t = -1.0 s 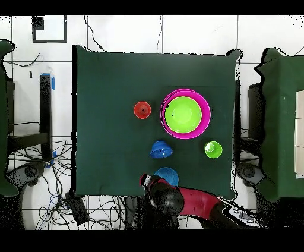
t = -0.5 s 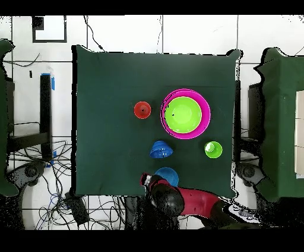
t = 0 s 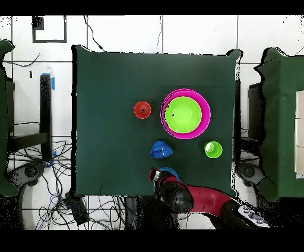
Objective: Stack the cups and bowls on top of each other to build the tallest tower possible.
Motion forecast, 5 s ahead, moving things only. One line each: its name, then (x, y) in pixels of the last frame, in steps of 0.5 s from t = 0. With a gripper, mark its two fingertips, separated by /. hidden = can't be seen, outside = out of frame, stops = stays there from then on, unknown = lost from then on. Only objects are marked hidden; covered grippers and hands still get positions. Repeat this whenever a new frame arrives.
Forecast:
gripper: (155, 168)/(163, 171) (165, 162)/(173, 164) (162, 161)/(170, 164) (153, 165)/(161, 167) (151, 167)/(160, 169) (161, 164)/(169, 166) (162, 162)/(171, 164) (161, 163)/(169, 165) (153, 162)/(162, 164) (144, 164)/(153, 166) (140, 166)/(148, 167)

